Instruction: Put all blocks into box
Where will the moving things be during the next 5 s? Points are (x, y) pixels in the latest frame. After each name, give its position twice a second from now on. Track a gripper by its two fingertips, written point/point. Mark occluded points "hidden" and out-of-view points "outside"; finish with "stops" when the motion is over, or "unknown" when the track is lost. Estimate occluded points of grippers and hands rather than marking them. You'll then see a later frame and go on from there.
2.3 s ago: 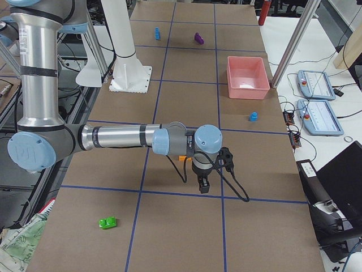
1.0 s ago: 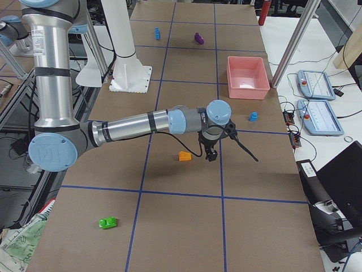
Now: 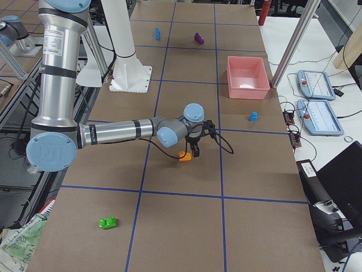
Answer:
orange block: (185, 156) (185, 156) (185, 151) (186, 145) (203, 118) (219, 91) (229, 69) (234, 64) (238, 60) (241, 61) (245, 62)
robot's left gripper: outside outside outside outside (214, 4)/(212, 8) (210, 15)/(207, 20) (206, 25)/(200, 30) (203, 31)/(197, 36) (202, 35)/(196, 39) (200, 37)/(194, 41) (198, 38)/(195, 41)
robot's right gripper: (190, 141)/(194, 155) (187, 149)/(190, 163) (186, 155)/(188, 163) (187, 146)/(189, 151) (204, 119)/(205, 124) (221, 92)/(222, 97) (231, 72)/(231, 76) (238, 67)/(236, 71) (241, 62)/(239, 66) (242, 61)/(240, 65) (246, 61)/(244, 65)

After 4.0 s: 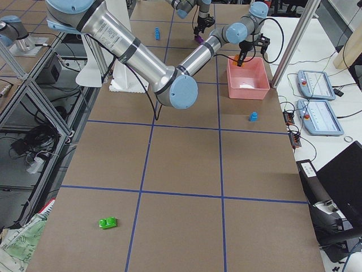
orange block: (238, 60) (241, 61) (245, 62) (248, 62) (245, 70) (241, 78) (239, 82) (239, 82) hidden hidden hidden
purple block: (199, 39) (199, 38) (199, 38) (199, 37) (207, 33) (215, 29) (228, 33) (239, 41) (245, 47) hidden hidden
robot's left gripper: (202, 34)/(196, 39) (200, 37)/(195, 41) (199, 38)/(195, 41) (197, 37)/(195, 38) (200, 29)/(198, 30) (209, 26)/(207, 27) (225, 32)/(224, 34) (239, 45)/(238, 47) (243, 49)/(243, 51) (242, 52)/(241, 55) (244, 56)/(245, 59)
robot's right gripper: (240, 62)/(239, 66) (242, 61)/(240, 65) (245, 61)/(244, 65) (250, 65)/(249, 69) (248, 69)/(247, 73) (250, 64)/(249, 72) (256, 65)/(260, 74) (264, 91)/(269, 101) (255, 106)/(261, 116) (252, 111)/(257, 121) (252, 115)/(256, 123)

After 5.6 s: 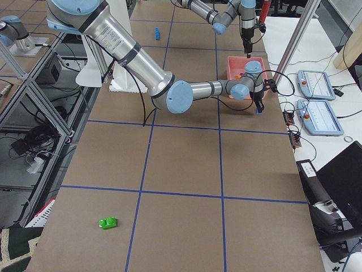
small blue block: (259, 110) (261, 85) (261, 70) (255, 73) (250, 75) (249, 80) (250, 85) stops
robot's left gripper: (246, 55)/(248, 59) (247, 46)/(250, 50) (239, 27)/(240, 30) (224, 13)/(223, 18) (209, 4)/(205, 12) (192, 14)/(185, 20) (180, 18)/(172, 24) (172, 18)/(163, 22) (167, 20)/(157, 23) (163, 26)/(153, 29) (161, 33)/(152, 35)
robot's right gripper: (259, 108)/(261, 112) (267, 84)/(269, 88) (259, 65)/(259, 69) (253, 68)/(252, 71) (251, 74)/(250, 77) (251, 70)/(248, 78) (255, 61)/(251, 71) (260, 57)/(256, 67) (263, 57)/(259, 68) stops

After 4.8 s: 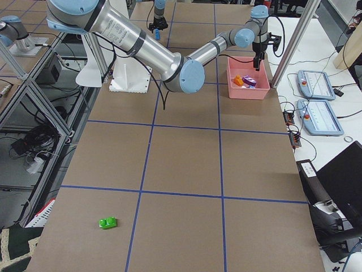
long blue block: (157, 33) (157, 33) (157, 33) (157, 33) (157, 31) (158, 29) (173, 28) (189, 24) (206, 25) (221, 28) (223, 28)
robot's left gripper: (162, 31)/(153, 33) (161, 34)/(153, 36) (160, 34)/(153, 36) (158, 35)/(155, 36) (157, 31)/(154, 32) (161, 31)/(158, 32) (176, 28)/(174, 30) (191, 25)/(189, 27) (212, 24)/(211, 25) (224, 29)/(224, 30) (225, 29)/(225, 30)
robot's right gripper: (262, 60)/(258, 71) (263, 59)/(259, 69) (260, 60)/(257, 69) (261, 62)/(259, 71) (257, 71)/(257, 81) (239, 95)/(240, 107) (210, 120)/(212, 134) (179, 149)/(182, 166) (146, 176)/(149, 195) (128, 199)/(130, 219) (117, 211)/(117, 232)

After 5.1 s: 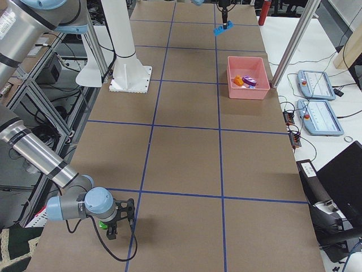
long blue block: (223, 28) (227, 30) (231, 32) (237, 37) (247, 50) (250, 57) (248, 60) (248, 64) (247, 69) stops
green block: (107, 223) (108, 223) (108, 223) (109, 223) hidden hidden (118, 209) (134, 207) (159, 204) (186, 190) (227, 140)
robot's left gripper: (225, 29)/(225, 30) (225, 29)/(225, 30) (226, 30)/(226, 32) (239, 38)/(239, 39) (249, 53)/(250, 55) (251, 58)/(252, 60) (249, 61)/(250, 63) (249, 62)/(249, 64) (248, 62)/(249, 64) (249, 61)/(250, 64) (251, 49)/(254, 54)
robot's right gripper: (116, 212)/(116, 233) (111, 213)/(110, 233) (110, 217)/(110, 229) (111, 218)/(111, 226) (117, 209)/(117, 216) (119, 201)/(120, 208) (118, 204)/(118, 211) (126, 211)/(126, 218) (152, 214)/(153, 223) (192, 190)/(195, 199) (235, 141)/(239, 148)

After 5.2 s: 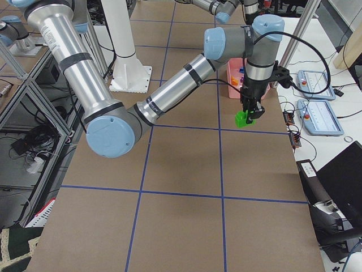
green block: (244, 119) (249, 98) (254, 76) (252, 68) (248, 72) (246, 77) (244, 83) stops
robot's left gripper: (252, 41)/(256, 45) (251, 18)/(253, 21) (242, 10)/(244, 13) (234, 6)/(235, 9) (233, 6)/(234, 9) (232, 6)/(233, 10) (227, 3)/(226, 8) outside outside outside/(203, 1) outside/(202, 0)
robot's right gripper: (245, 117)/(248, 123) (255, 76)/(257, 81) (259, 67)/(261, 71) (253, 68)/(254, 71) (251, 65)/(253, 73) (252, 58)/(254, 68) (244, 64)/(249, 73) (230, 103)/(237, 116) (221, 134)/(226, 151) (208, 159)/(209, 179) (191, 169)/(191, 189)

